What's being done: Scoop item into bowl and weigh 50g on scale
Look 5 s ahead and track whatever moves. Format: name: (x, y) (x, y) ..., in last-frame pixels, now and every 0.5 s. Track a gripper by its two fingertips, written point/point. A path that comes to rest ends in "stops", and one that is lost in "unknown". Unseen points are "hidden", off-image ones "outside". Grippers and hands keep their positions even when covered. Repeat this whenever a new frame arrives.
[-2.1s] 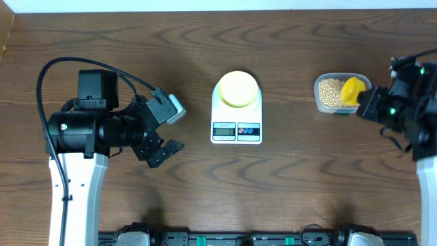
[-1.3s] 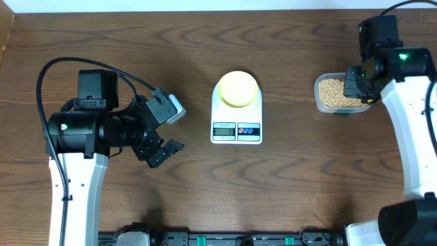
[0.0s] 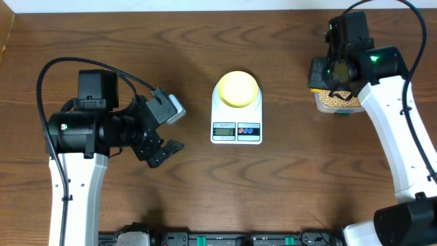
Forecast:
yellow measuring scoop: (320, 85) (308, 74) (294, 67) (293, 57) (298, 51) (304, 74) (305, 73) (305, 70) (359, 89) (369, 98) hidden
robot's right gripper: (319, 77)/(319, 77) (310, 67)/(310, 67) (303, 65)/(303, 65) (299, 67)/(299, 67) (304, 50)/(304, 50) (310, 76)/(310, 76) (310, 68)/(310, 68) (312, 67)/(312, 67) (338, 76)/(338, 76) (393, 93)/(393, 93) (361, 86)/(361, 86)

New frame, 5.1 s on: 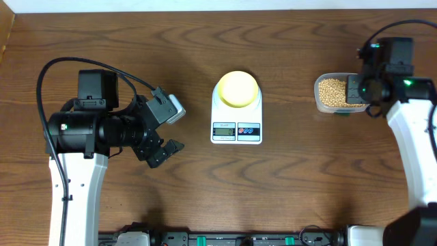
robot's right gripper: (357, 87)/(357, 87) (353, 92)/(353, 92) (355, 92)/(355, 92) (347, 98)/(347, 98) (344, 99)/(344, 99) (347, 99)/(347, 99) (353, 105)/(353, 105) (352, 107)/(352, 107) (358, 111)/(358, 111) (351, 112)/(351, 112) (359, 108)/(359, 108)

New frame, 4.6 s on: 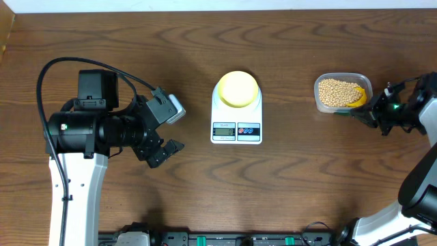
yellow measuring scoop: (357, 97) (358, 96) (359, 95) (360, 92) (359, 86) (357, 80) (336, 76) (305, 66) (270, 68) (249, 77) (239, 81)
robot's right gripper: (352, 112)/(352, 112) (360, 108)/(360, 108) (361, 106)/(361, 106) (364, 103)/(364, 103) (363, 99)/(363, 99) (362, 95)/(362, 95) (342, 90)/(342, 90) (312, 80)/(312, 80) (279, 81)/(279, 81) (259, 89)/(259, 89) (248, 94)/(248, 94)

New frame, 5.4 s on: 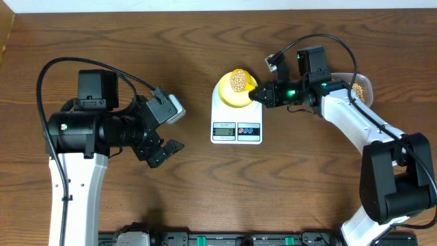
yellow measuring scoop: (241, 82) (243, 84) (243, 84) (240, 84) (243, 81) (261, 67) hidden hidden hidden hidden hidden
robot's right gripper: (250, 95)/(250, 95) (253, 92)/(253, 92) (249, 96)/(249, 96) (249, 94)/(249, 94) (249, 96)/(249, 96) (253, 83)/(253, 83) (360, 96)/(360, 96) (346, 91)/(346, 91) (337, 91)/(337, 91) (331, 102)/(331, 102) (335, 104)/(335, 104)

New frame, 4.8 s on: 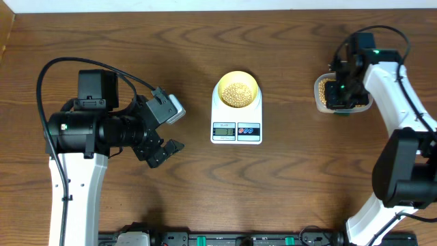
yellow measuring scoop: hidden (343, 90) (348, 90) (353, 90) (356, 86) (339, 76) (301, 66) (263, 68) (242, 76) (246, 75) (247, 77)
robot's right gripper: (332, 106)/(332, 106) (344, 101)/(344, 101) (344, 108)/(344, 108) (353, 105)/(353, 105) (356, 100)/(356, 100) (346, 93)/(346, 93) (304, 82)/(304, 82) (268, 86)/(268, 86) (249, 92)/(249, 92) (252, 87)/(252, 87) (251, 94)/(251, 94)

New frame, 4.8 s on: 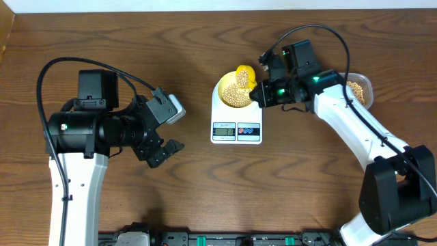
yellow measuring scoop: (247, 78) (247, 75) (246, 77) (244, 79) (243, 78) (310, 51) (348, 79) (339, 93) (332, 91) stops
robot's right gripper: (251, 94)/(251, 94) (253, 92)/(253, 92) (254, 95)/(254, 95) (257, 90)/(257, 90) (254, 89)/(254, 89) (304, 65)/(304, 65) (352, 104)/(352, 104) (340, 108)/(340, 108) (333, 103)/(333, 103) (331, 104)/(331, 104) (328, 108)/(328, 108)

